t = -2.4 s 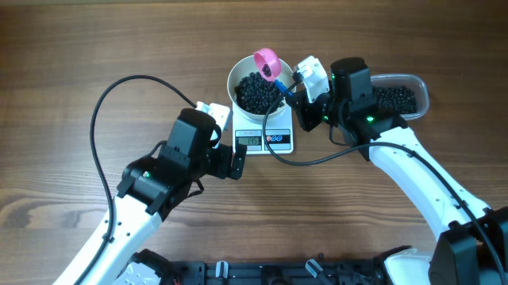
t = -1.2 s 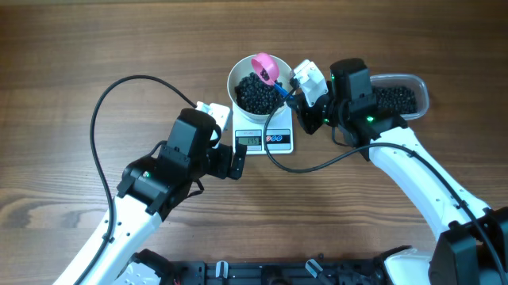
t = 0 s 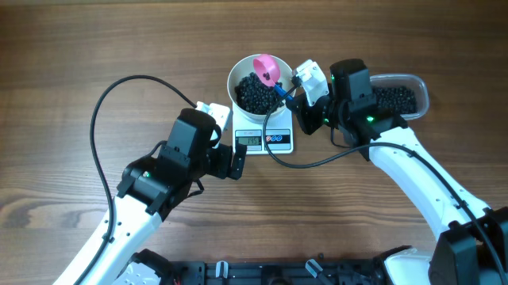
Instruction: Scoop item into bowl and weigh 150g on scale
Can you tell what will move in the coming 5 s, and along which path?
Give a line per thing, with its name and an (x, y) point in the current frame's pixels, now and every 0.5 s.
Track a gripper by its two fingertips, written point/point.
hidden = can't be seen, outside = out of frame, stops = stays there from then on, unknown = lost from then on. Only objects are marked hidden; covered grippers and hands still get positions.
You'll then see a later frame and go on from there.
pink scoop with blue handle: (270, 74) (270, 74) (266, 78) (269, 76) (269, 75) (268, 74) (285, 55) (362, 38) (415, 66) (404, 83) (394, 88)
robot's right gripper: (289, 103)/(291, 102) (289, 103)/(291, 102) (290, 104)/(291, 103) (294, 102)/(295, 101) (291, 100)/(292, 99) (294, 99)/(295, 98) (285, 85)/(286, 85) (371, 75)/(373, 75) (413, 104)/(415, 104) (406, 115)/(408, 114) (399, 118)/(400, 118)

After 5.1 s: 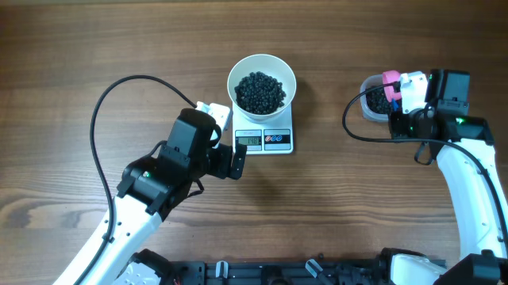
pink scoop with blue handle: (392, 89) (399, 93) (390, 98) (383, 101) (385, 101) (392, 99) (395, 94) (387, 78) (356, 67) (309, 60) (285, 69)
robot's right gripper: (398, 118)/(400, 118) (403, 121)/(405, 121) (397, 126)/(399, 125) (387, 128)/(389, 128) (384, 127)/(386, 127) (391, 126)/(393, 126) (402, 124)/(404, 124) (394, 113)/(395, 113) (382, 91)/(382, 92) (319, 93)/(320, 93) (296, 99)/(298, 99)

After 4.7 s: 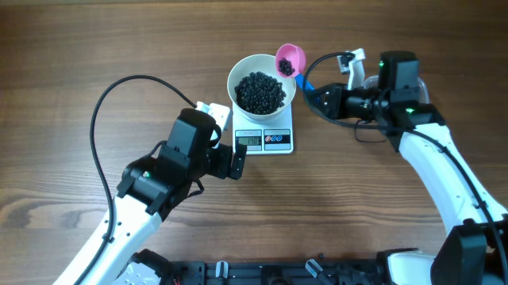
pink scoop with blue handle: (294, 66) (279, 71) (269, 75) (270, 74) (267, 77) (269, 76) (270, 75) (271, 76) stops
robot's right gripper: (307, 96)/(308, 96) (292, 101)/(293, 100) (287, 103)/(289, 102) (289, 103)/(290, 102) (286, 105)/(288, 104) (289, 104)/(290, 103) stops

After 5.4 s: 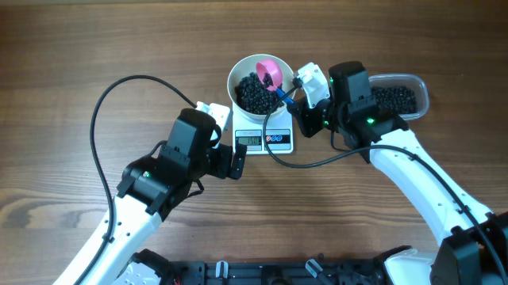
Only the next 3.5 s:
pink scoop with blue handle: (272, 79) (267, 75) (267, 68) (309, 58) (373, 45) (401, 69) (410, 87) (415, 102)
robot's right gripper: (290, 107)/(292, 106) (282, 104)/(283, 104) (276, 101)/(278, 101) (314, 82)/(315, 82) (380, 73)/(381, 74) (406, 98)/(406, 99) (416, 112)/(416, 113) (414, 125)/(415, 126)

